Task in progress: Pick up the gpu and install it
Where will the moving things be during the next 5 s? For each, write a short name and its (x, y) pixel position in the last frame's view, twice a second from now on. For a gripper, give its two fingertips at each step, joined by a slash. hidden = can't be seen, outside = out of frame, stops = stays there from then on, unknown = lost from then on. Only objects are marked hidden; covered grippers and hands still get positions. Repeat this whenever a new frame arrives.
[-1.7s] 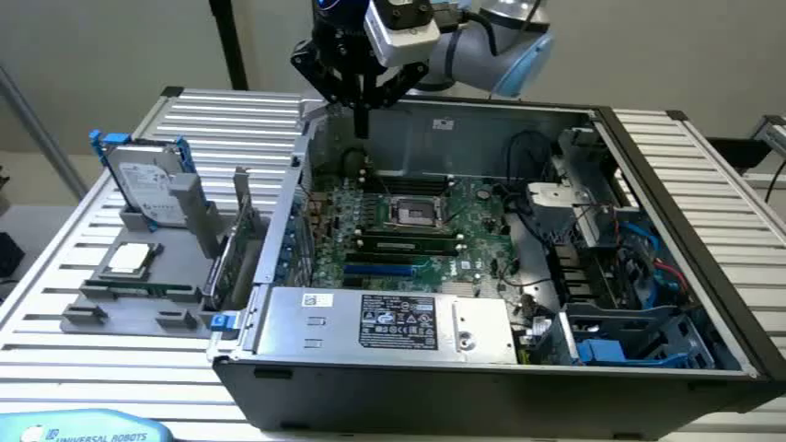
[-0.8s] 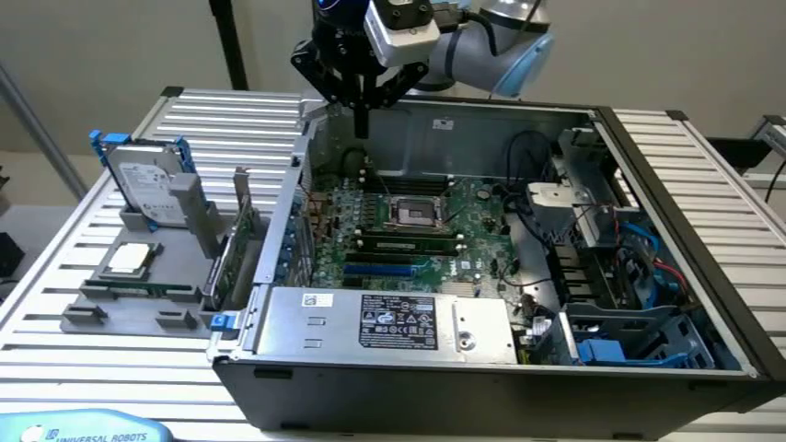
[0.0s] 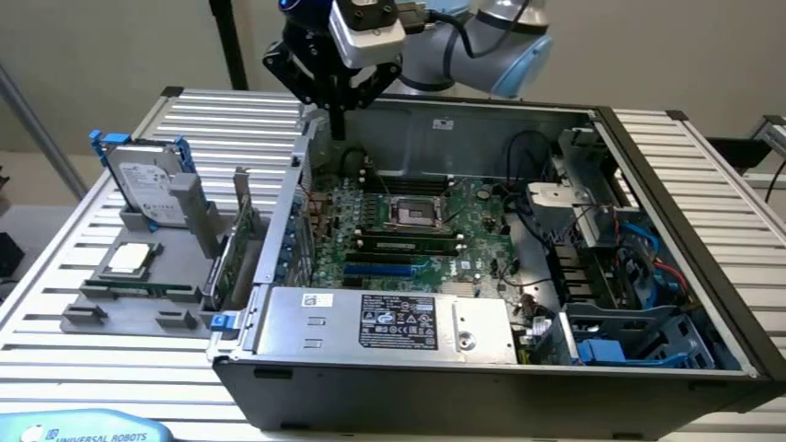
gripper: (337, 137)/(336, 137) (315, 137)/(314, 137) (293, 138)/(293, 138) (271, 139)/(271, 139) (249, 140)/(248, 140) (227, 144)/(226, 144) (206, 150)/(205, 150) (189, 158)/(188, 158) stops

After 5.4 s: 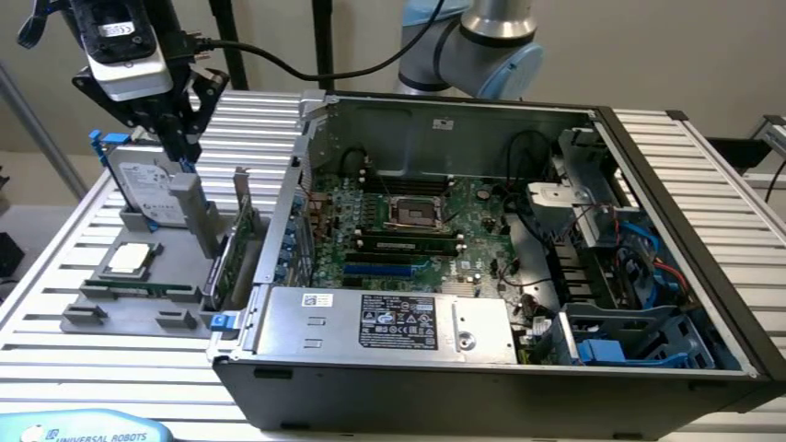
gripper: (194, 159)/(182, 158) (203, 159)/(172, 157) (207, 164)/(171, 162) (208, 173)/(172, 171) (209, 183)/(173, 181) (210, 191)/(175, 189) (215, 198)/(181, 195) (224, 204)/(189, 202) (232, 210)/(198, 208) (237, 216)/(204, 214) (239, 222)/(207, 219)

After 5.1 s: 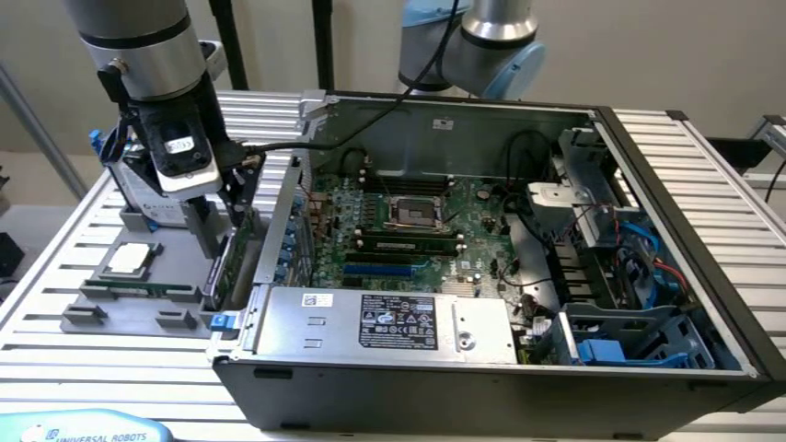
gripper: (240, 223)/(207, 220) (241, 228)/(209, 225) (240, 233)/(209, 230) (239, 238)/(209, 235) (241, 242)/(211, 239) (243, 244)/(214, 240) (244, 247)/(215, 243) stops

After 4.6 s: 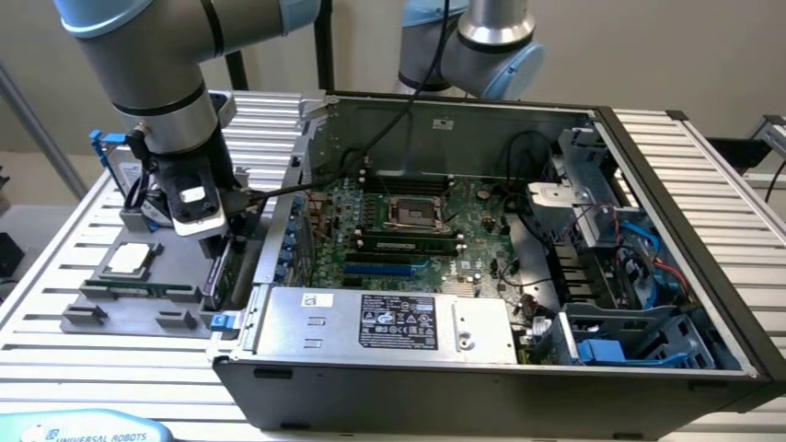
green graphics card: (232, 255) (231, 255) (230, 255) (230, 255) (229, 255) (229, 255) (228, 255) (228, 255) (228, 254) (226, 249) (222, 241)
gripper: (241, 249)/(219, 246) (241, 249)/(219, 246) (241, 249)/(220, 246) (238, 249)/(223, 247) (237, 248)/(224, 247) (237, 248)/(224, 247) (237, 248)/(224, 247) (237, 248)/(224, 247) (237, 248)/(224, 247) (236, 244)/(222, 243) (232, 236)/(219, 234)

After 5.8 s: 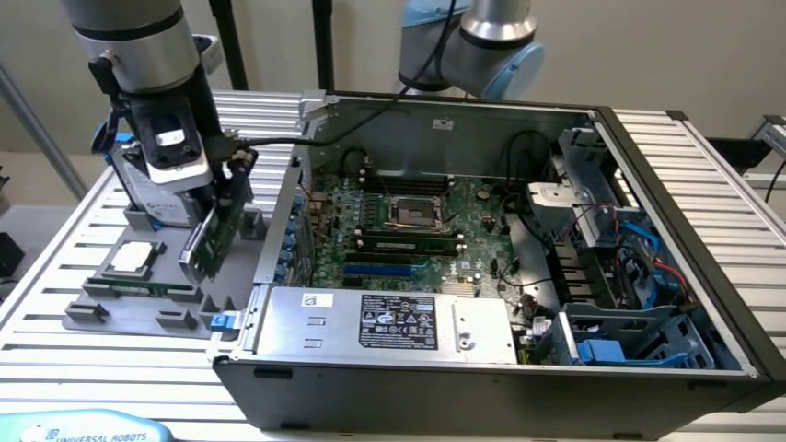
green graphics card: (216, 228) (211, 216) (210, 203) (211, 190) (220, 175) (233, 157) (253, 146) (273, 140) (295, 144) (318, 148) (340, 152)
gripper: (225, 216)/(211, 214) (220, 202)/(206, 201) (218, 188)/(203, 187) (221, 172)/(205, 171) (227, 155)/(210, 154) (244, 137)/(227, 136) (263, 121)/(245, 120) (284, 115)/(266, 114) (306, 117)/(287, 115) (329, 123)/(311, 121) (353, 131)/(335, 129)

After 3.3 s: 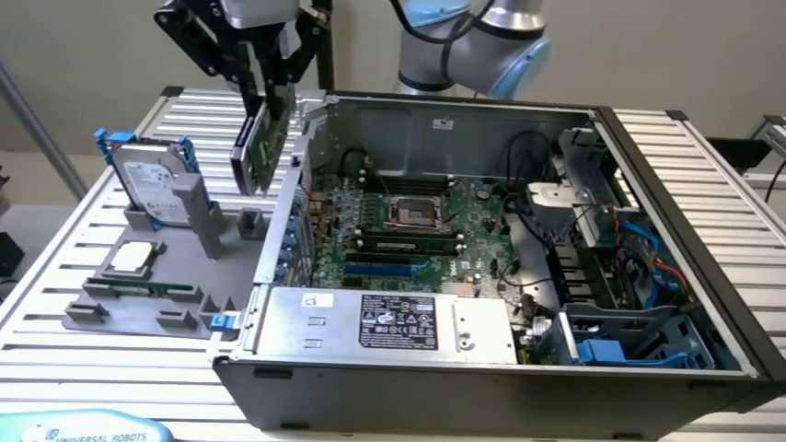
green graphics card: (264, 139) (286, 143) (309, 147) (331, 150) (353, 154) (371, 159) (386, 164) (401, 169) (415, 174) (427, 180) (436, 184)
gripper: (276, 116)/(258, 114) (296, 116)/(278, 114) (320, 120)/(302, 118) (343, 128)/(325, 126) (366, 135)/(349, 133) (388, 140)/(371, 139) (402, 146)/(385, 145) (412, 151)/(395, 150) (422, 157)/(406, 155) (433, 163)/(418, 162) (443, 171)/(428, 170)

